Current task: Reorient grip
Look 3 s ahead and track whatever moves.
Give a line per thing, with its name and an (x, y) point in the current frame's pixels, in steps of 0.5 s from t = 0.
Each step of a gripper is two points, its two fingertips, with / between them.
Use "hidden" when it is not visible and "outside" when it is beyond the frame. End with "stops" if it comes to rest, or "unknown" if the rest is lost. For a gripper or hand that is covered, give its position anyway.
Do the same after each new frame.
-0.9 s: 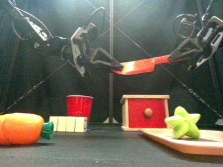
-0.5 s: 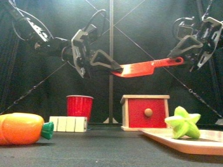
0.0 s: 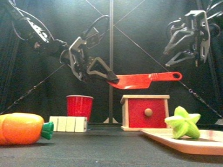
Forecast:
red plastic toy knife: (144, 80) (143, 85) (145, 85) (148, 82) (149, 80) (152, 78) (153, 78)
left gripper: (119, 81)/(117, 82) (117, 85)/(116, 85) (119, 85)/(118, 85) (121, 82)/(119, 83) (122, 81)/(121, 82) (124, 79)/(123, 79) (125, 79)/(123, 80)
right gripper: (164, 53)/(166, 66) (182, 50)/(186, 58) (183, 54)/(185, 63) (175, 64)/(174, 68) (175, 68)/(172, 70) (180, 70)/(174, 70) (179, 75)/(176, 71)

